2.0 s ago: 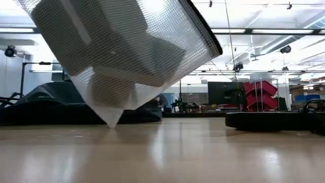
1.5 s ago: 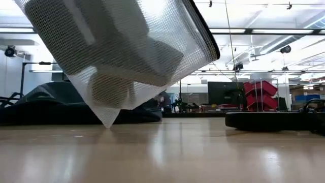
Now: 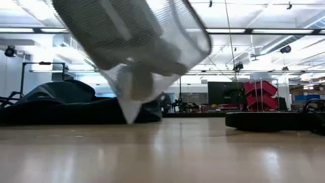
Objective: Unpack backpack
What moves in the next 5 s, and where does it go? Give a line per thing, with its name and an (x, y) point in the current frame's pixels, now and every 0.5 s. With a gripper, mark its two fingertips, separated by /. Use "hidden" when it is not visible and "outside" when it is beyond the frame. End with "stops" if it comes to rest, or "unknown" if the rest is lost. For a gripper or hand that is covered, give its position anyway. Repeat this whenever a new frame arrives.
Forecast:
translucent mesh zipper pouch: (127, 36) (147, 31) (119, 34) (119, 33) (108, 30) (101, 24) (97, 24) (104, 26) (101, 26) (102, 28) (99, 29)
right gripper: outside outside outside outside outside outside (192, 9)/(177, 3) (207, 35)/(202, 30) (221, 63)/(205, 34) (226, 63)/(210, 39) (221, 58)/(208, 33)

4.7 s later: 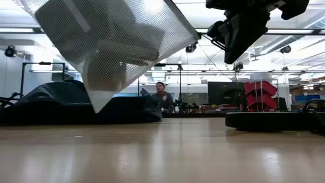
translucent mesh zipper pouch: (103, 28) (97, 30) (93, 31) (93, 32) (94, 34) (99, 33) (109, 39) (118, 63) (131, 81) (138, 82) (142, 83)
dark navy backpack: (81, 107) (81, 107) (81, 107) (81, 107) (81, 107) (81, 107) (82, 107) (99, 108) (122, 110) (126, 110) (128, 110)
left gripper: outside outside outside outside outside outside outside (102, 21)/(104, 19) (98, 57)/(100, 55) (94, 78)/(93, 74) (87, 98)/(89, 94)
right gripper: (227, 64)/(211, 41) (216, 54)/(206, 29) (201, 40)/(195, 18) (181, 20)/(176, 8) (157, 3)/(158, 1) (131, 1)/(147, 2) (138, 10)/(142, 11) (130, 37)/(133, 35) (130, 55)/(133, 53) (142, 59)/(145, 57) (149, 65)/(152, 63)

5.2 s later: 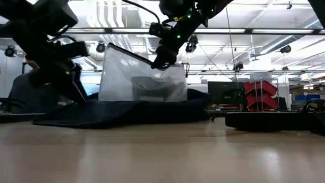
translucent mesh zipper pouch: (143, 83) (142, 85) (138, 88) hidden hidden hidden hidden hidden hidden hidden hidden
dark navy backpack: (128, 110) (128, 110) (129, 107) (136, 101) (139, 98) (139, 99) (144, 98) (158, 95) (154, 97) (151, 96) (151, 96)
black power strip with cord: (277, 121) (277, 121) (277, 121) (277, 121) (277, 121) (277, 121) (277, 121) (277, 121) (277, 121) (277, 121) (267, 109)
left gripper: (84, 106)/(88, 102) (86, 115)/(96, 110) (83, 104)/(89, 102) (80, 83)/(84, 82) (78, 72)/(82, 71) (83, 75)/(87, 74) (89, 72)/(93, 70) (93, 74)/(96, 72) (89, 78)/(93, 76) (91, 74)/(94, 72) (91, 75)/(95, 73)
right gripper: (151, 68)/(154, 66) (151, 72)/(153, 70) (148, 81)/(151, 80) (157, 89)/(160, 88) (161, 94)/(165, 93) (155, 90)/(159, 90) (139, 85)/(143, 85) (166, 79)/(168, 75) (224, 78)/(214, 59) (273, 115)/(256, 103) (286, 116)/(268, 105)

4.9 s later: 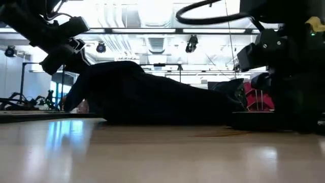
dark navy backpack: (151, 96) (151, 98) (153, 97) (153, 97) (156, 94) (157, 94) (158, 97) (161, 86) (164, 97) (156, 94) (156, 95)
black power strip with cord: (277, 121) (227, 62) (165, 24) (156, 28) (167, 62) hidden hidden hidden hidden hidden hidden
left gripper: (91, 74)/(95, 72) (90, 78)/(94, 76) (95, 76)/(99, 73) (96, 75)/(100, 72) (102, 66)/(105, 63) (104, 65)/(108, 62) (104, 71)/(107, 69) (106, 51)/(109, 48) (86, 74)/(90, 71) (81, 61)/(85, 58) (83, 64)/(88, 62)
right gripper: (300, 129)/(279, 118) (233, 65)/(222, 53) (168, 28)/(162, 24) (161, 28)/(157, 23) (164, 65)/(160, 60) (166, 80)/(160, 75) (166, 81)/(160, 77) (168, 76)/(162, 73) (179, 74)/(178, 71) (208, 86)/(201, 83) (208, 76)/(202, 64)

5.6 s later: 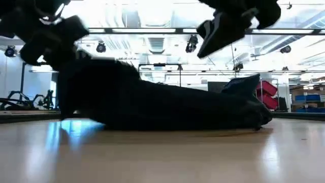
dark navy backpack: (157, 99) (163, 97) (168, 95) (173, 96) (179, 97) (184, 98) (185, 96) (177, 98) (151, 101) (139, 101) (138, 101)
left gripper: (88, 74)/(92, 72) (101, 66)/(105, 63) (113, 59)/(117, 55) (114, 63)/(118, 60) (112, 71)/(116, 68) (122, 69)/(129, 59) (135, 77)/(142, 70) (131, 81)/(137, 77) (115, 79)/(120, 75) (108, 72)/(112, 69) (103, 69)/(107, 66)
right gripper: (199, 58)/(197, 32) (173, 56)/(171, 37) (147, 54)/(144, 42) (157, 55)/(155, 46) (176, 55)/(174, 50) (169, 43)/(166, 41) (170, 43)/(167, 40) (180, 61)/(177, 58) (191, 86)/(188, 84) (185, 89)/(180, 86) (180, 87)/(173, 83)

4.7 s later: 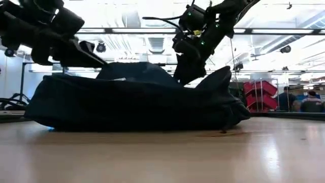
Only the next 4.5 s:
dark navy backpack: (138, 101) (138, 101) (138, 100) (138, 94) (139, 97) (141, 95) (146, 93) (144, 101) (146, 100) (150, 100)
left gripper: (105, 68)/(109, 65) (102, 69)/(106, 67) (100, 73)/(103, 71) (92, 82)/(95, 80) (89, 83)/(92, 81) (72, 90)/(77, 88) (72, 92)/(76, 90) (84, 76)/(86, 74) (78, 68)/(77, 68) (72, 96)/(84, 92)
right gripper: (180, 87)/(174, 83) (180, 87)/(173, 83) (175, 84)/(169, 77) (161, 60)/(157, 55) (159, 63)/(155, 60) (164, 65)/(161, 61) (205, 55)/(201, 51) (229, 77)/(225, 74) (202, 58)/(198, 54) (184, 46)/(180, 42)

